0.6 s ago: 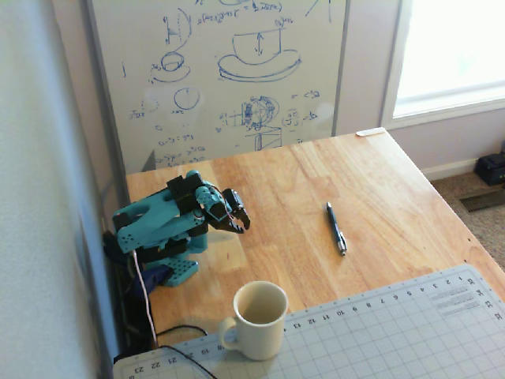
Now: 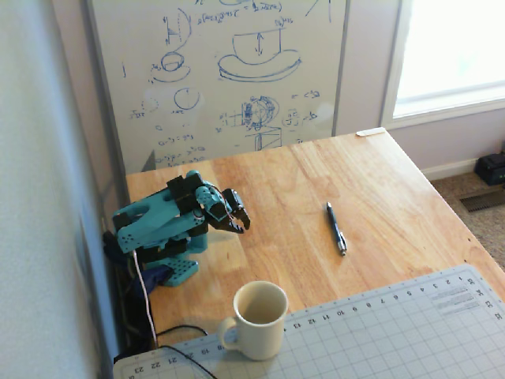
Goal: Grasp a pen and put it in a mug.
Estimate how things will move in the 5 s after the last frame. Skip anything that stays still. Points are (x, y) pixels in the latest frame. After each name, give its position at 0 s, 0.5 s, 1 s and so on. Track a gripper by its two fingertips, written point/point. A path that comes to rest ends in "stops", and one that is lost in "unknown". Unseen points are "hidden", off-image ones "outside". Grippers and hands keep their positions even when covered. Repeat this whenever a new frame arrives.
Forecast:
dark blue pen: (336, 229) (336, 229) (336, 229) (336, 229) (336, 229) (336, 229) (336, 229) (335, 229) (329, 229) (312, 232) (310, 216)
gripper: (246, 232)/(247, 231) (246, 235)/(247, 234) (267, 231)/(282, 225) (297, 231)/(320, 225) (324, 230)/(346, 224) (326, 233)/(347, 227) (328, 235)/(350, 229) (327, 236)/(339, 233) (324, 237)/(328, 236) (311, 236)/(314, 236) (312, 218)/(314, 216)

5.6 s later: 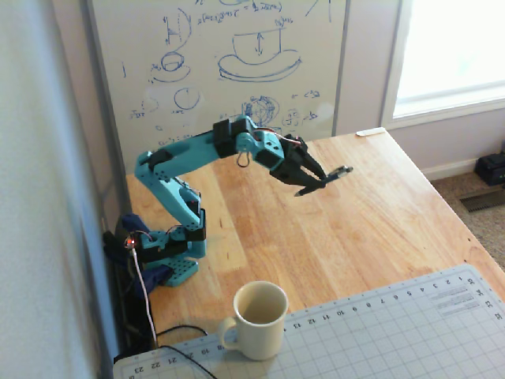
dark blue pen: (324, 182) (306, 192) (278, 233) (260, 268) (258, 290) (261, 305) (264, 321) stops
gripper: (328, 184)/(328, 181) (309, 193)/(310, 191) (277, 236)/(280, 234) (260, 272)/(263, 270) (260, 285)/(263, 283) (272, 269)/(272, 268) (303, 230)/(303, 230) (289, 219)/(290, 219) (260, 212)/(261, 212) (248, 225)/(248, 225) (247, 231)/(247, 230)

